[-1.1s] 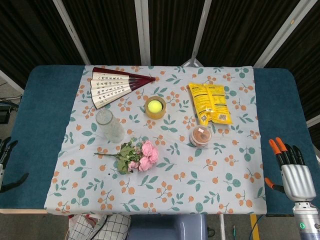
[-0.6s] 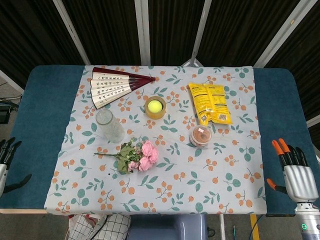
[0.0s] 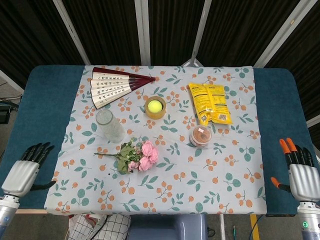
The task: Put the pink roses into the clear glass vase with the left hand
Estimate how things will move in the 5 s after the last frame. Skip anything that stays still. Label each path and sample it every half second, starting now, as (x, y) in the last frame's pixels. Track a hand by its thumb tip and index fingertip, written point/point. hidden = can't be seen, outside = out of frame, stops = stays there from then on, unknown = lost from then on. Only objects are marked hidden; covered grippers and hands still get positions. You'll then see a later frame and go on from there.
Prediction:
pink rose bouquet: (135, 157) (135, 157) (135, 157) (135, 157) (135, 157) (134, 157) (138, 156) (151, 152) (143, 130) (123, 103) (111, 94)
left robot hand: (55, 181)/(54, 146) (96, 185)/(103, 152) (119, 183)/(126, 149) (129, 178)/(137, 145) (134, 173)/(141, 142) (136, 167)/(141, 145) (141, 164)/(145, 144) (147, 163)/(154, 138) (132, 146)/(137, 112) (108, 122)/(107, 85) (99, 112)/(94, 78)
right robot hand: (272, 178)/(281, 140) (273, 178)/(283, 139) (275, 177)/(286, 139) (277, 177)/(289, 139) (278, 177)/(290, 139) (278, 177)/(291, 139) (278, 177)/(292, 139) (278, 177)/(292, 139) (276, 178)/(288, 140) (278, 181)/(290, 144) (282, 185)/(294, 147)

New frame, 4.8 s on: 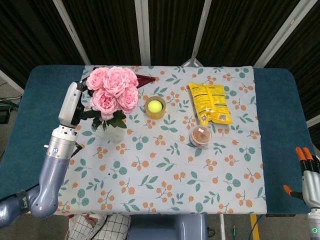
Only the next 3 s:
pink rose bouquet: (113, 95) (107, 93) (112, 96) (110, 97) (115, 106) (116, 116) (103, 121)
left robot hand: (100, 113)/(96, 79) (97, 110)/(92, 77) (102, 113)/(98, 81) (101, 112)/(98, 82) (102, 119)/(102, 86) (96, 122)/(110, 90) (77, 122)/(77, 93)
right robot hand: (285, 186)/(298, 148) (279, 183)/(290, 145) (278, 181)/(290, 143) (278, 179)/(291, 142) (278, 179)/(290, 142) stops

